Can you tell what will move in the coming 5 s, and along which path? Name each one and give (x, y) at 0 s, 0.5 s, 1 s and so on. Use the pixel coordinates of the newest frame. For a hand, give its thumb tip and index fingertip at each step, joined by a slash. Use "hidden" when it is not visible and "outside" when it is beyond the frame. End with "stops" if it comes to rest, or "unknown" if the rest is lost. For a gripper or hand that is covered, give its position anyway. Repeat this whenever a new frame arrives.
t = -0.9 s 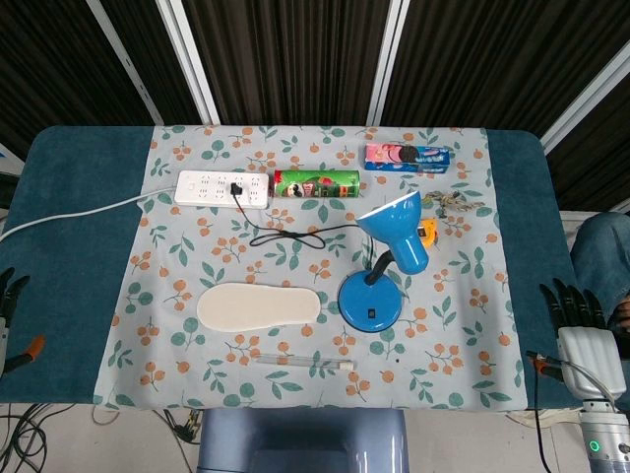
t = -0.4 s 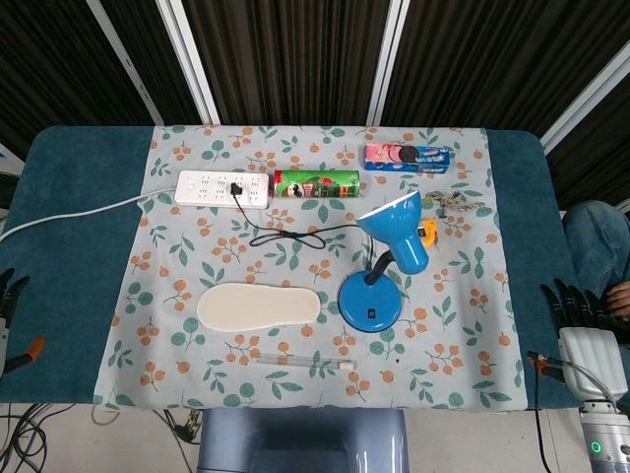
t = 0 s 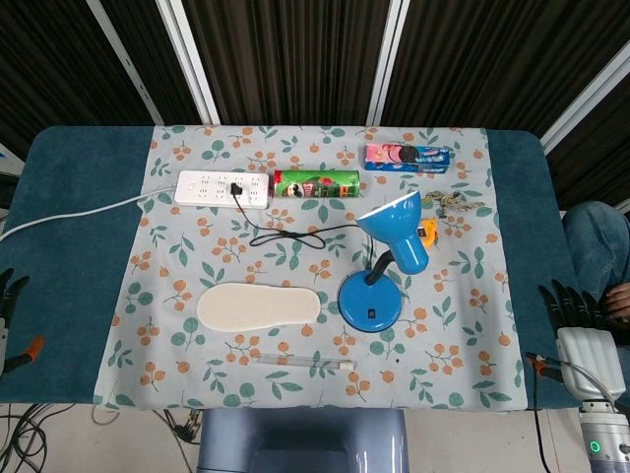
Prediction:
right robot hand: (532, 360)/(539, 287) (511, 366)/(513, 295) (444, 354)/(434, 293) (408, 360)/(394, 308) (396, 359)/(382, 310) (391, 361)/(376, 312) (387, 361)/(372, 312) (385, 361)/(369, 312) (384, 362)/(369, 312) (404, 340)/(393, 286) (460, 338)/(453, 277)

